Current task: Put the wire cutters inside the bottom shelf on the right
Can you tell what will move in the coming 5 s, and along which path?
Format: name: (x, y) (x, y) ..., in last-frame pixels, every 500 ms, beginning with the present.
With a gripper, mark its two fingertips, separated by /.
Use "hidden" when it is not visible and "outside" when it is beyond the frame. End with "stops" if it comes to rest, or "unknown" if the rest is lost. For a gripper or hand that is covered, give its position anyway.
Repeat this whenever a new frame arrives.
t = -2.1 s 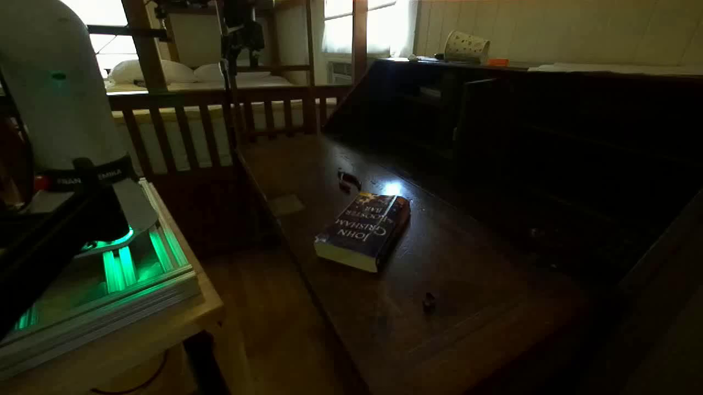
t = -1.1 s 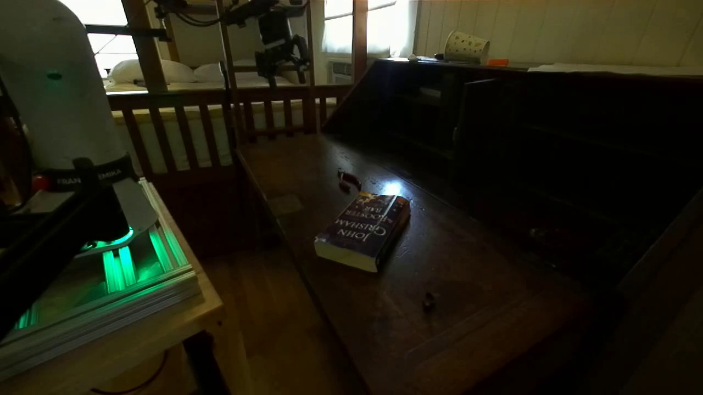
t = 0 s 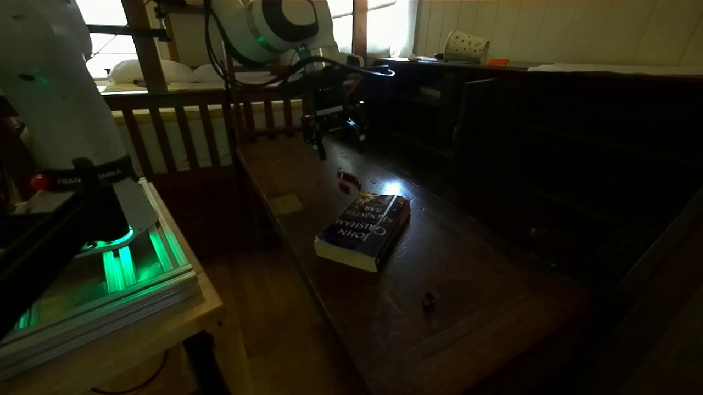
gripper: (361, 152)/(327, 159) (371, 150)/(337, 159) (371, 166)/(339, 176) (381, 164)/(349, 177) (387, 159)/(355, 174) (385, 161)/(361, 173) (380, 167)/(358, 178) (375, 166)/(358, 176) (379, 166)/(366, 174) (375, 172)/(368, 178) (375, 173)/(372, 175)

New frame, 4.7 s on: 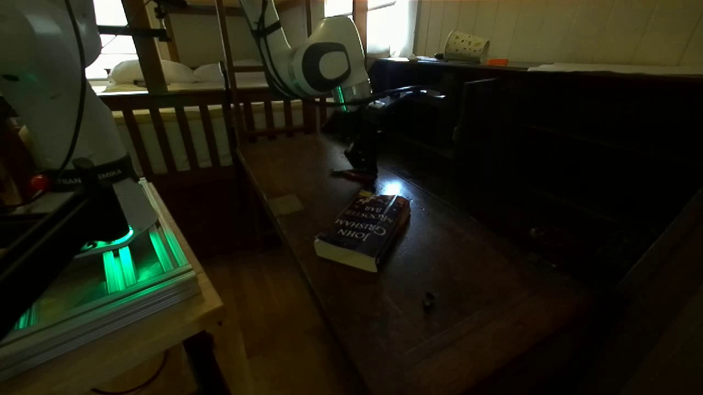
red-handled wire cutters: (356, 176) (358, 175) (360, 174) (362, 173) (362, 173) (362, 173) (362, 173) (362, 173) (362, 171) (362, 156) (361, 141)
gripper: (374, 173)/(370, 176) (377, 171)/(374, 174) (383, 147)/(378, 149) (387, 136)/(380, 138) (387, 148)/(377, 152) (381, 157)/(378, 159) (383, 160)/(373, 165) (381, 166)/(371, 171) (376, 170)/(368, 174) (374, 172)/(371, 173) (376, 158)/(372, 160)

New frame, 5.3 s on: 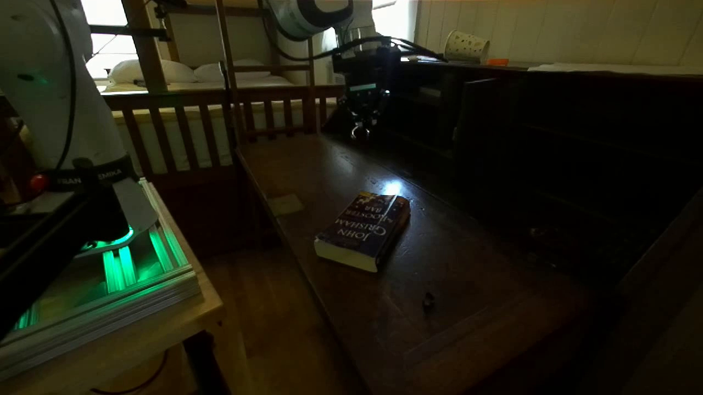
red-handled wire cutters: (360, 131) (366, 118) (373, 112) (367, 124) (358, 136) (372, 135) (416, 140) (464, 166) (486, 198) (504, 204) (514, 207)
gripper: (371, 135)/(367, 136) (374, 118)/(370, 119) (386, 114)/(382, 115) (370, 122)/(367, 123) (352, 141)/(350, 142) (356, 141)/(355, 142) (414, 135)/(413, 135) (453, 175)/(452, 173) (476, 212)/(475, 209) (508, 213)/(505, 211) (532, 208)/(527, 206)

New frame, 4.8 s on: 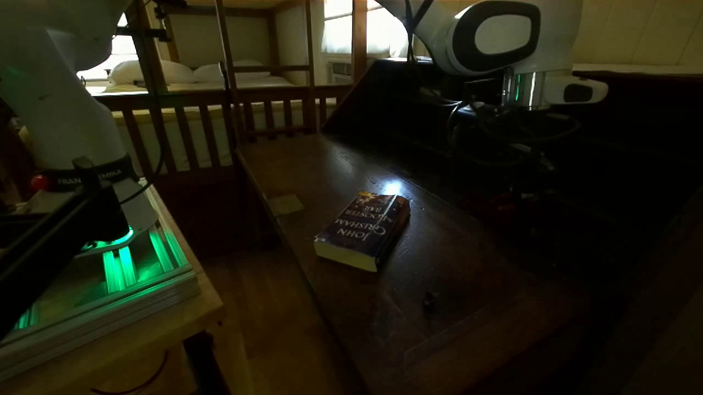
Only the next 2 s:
red-handled wire cutters: (509, 204) (521, 212) (530, 220) stops
gripper: (521, 210)/(517, 208) (545, 211)/(539, 209) (542, 220)/(537, 219) (571, 201)/(541, 200) (577, 142)/(527, 149)

